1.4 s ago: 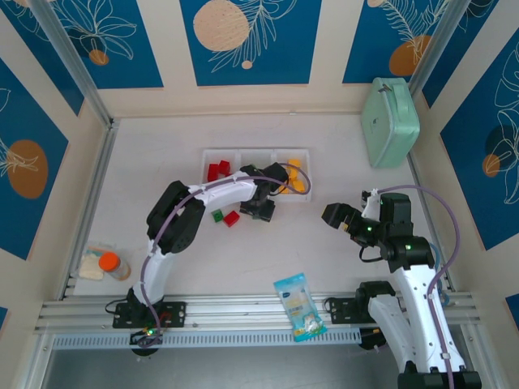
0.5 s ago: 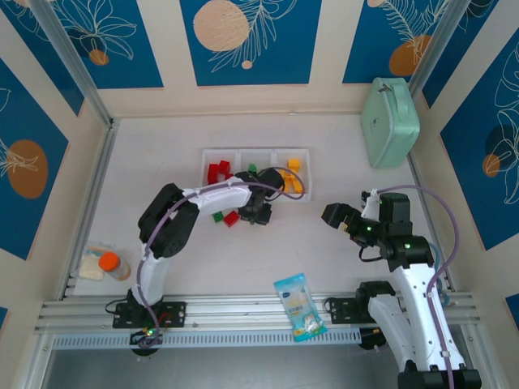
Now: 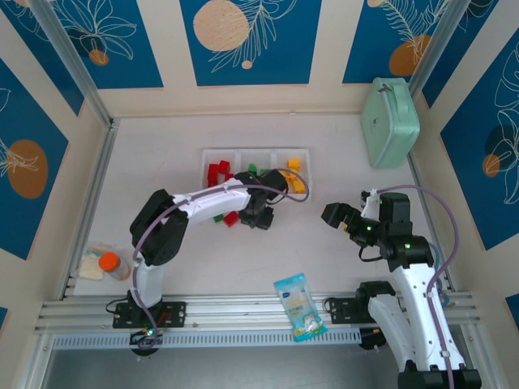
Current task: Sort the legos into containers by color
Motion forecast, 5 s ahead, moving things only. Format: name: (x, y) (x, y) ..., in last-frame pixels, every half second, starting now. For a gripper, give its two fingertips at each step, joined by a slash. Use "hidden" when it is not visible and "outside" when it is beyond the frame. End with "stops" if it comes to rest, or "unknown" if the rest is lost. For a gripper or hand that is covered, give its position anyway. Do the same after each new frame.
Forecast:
robot's left gripper: (254, 223)/(261, 226) (260, 179)/(269, 180) (251, 167)/(261, 168) (245, 166)/(271, 168) (222, 174)/(251, 179) (207, 201)/(236, 208) (231, 208)/(254, 223) (231, 208)/(249, 224) (228, 213)/(241, 225) (228, 218)/(237, 225) (228, 205)/(235, 209)

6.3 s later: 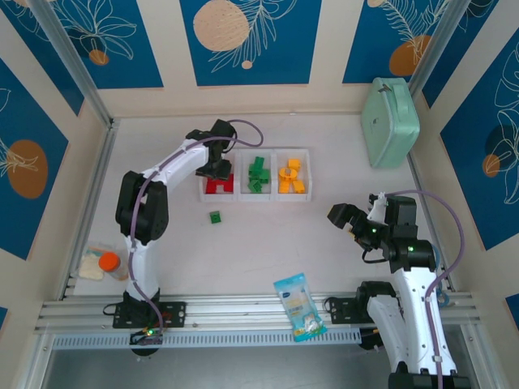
green lego brick: (215, 217) (215, 217) (215, 217) (215, 217) (215, 217) (215, 217) (216, 215) (217, 214) hidden (247, 177) (247, 183)
robot's left gripper: (207, 174)/(221, 177) (201, 167)/(229, 171) (179, 173)/(210, 177) (183, 218)/(212, 216) (199, 220)/(224, 217) (209, 216)/(228, 213) (213, 218)/(221, 216) (214, 212)/(222, 211) (234, 165)/(242, 165) (243, 172)/(252, 172) (237, 170)/(255, 170)
robot's right gripper: (331, 214)/(350, 229) (331, 212)/(350, 227) (330, 207)/(349, 224) (323, 203)/(343, 215) (281, 235)/(303, 232) (282, 232)/(302, 226) (286, 228)/(308, 222) (288, 226)/(310, 220) (298, 217)/(322, 213) stops

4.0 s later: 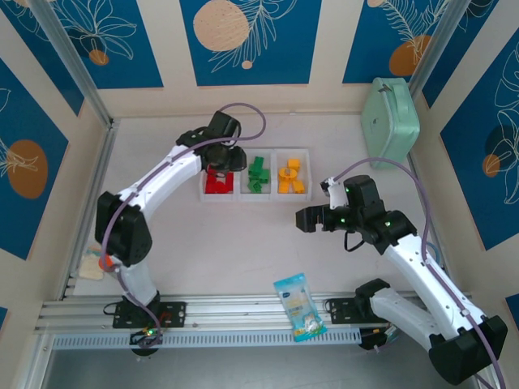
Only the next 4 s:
robot's left gripper: (234, 165)/(242, 165) (243, 172)/(252, 172) (238, 170)/(256, 170) (207, 177)/(235, 181) (155, 201)/(186, 200) (149, 205)/(181, 206) (154, 195)/(182, 197) (148, 189)/(176, 188) (147, 189)/(176, 188)
robot's right gripper: (298, 217)/(322, 213) (301, 215)/(326, 212) (301, 215)/(326, 212) (310, 212)/(337, 210) (332, 201)/(360, 203) (332, 184)/(357, 186) (326, 183)/(351, 182) stops

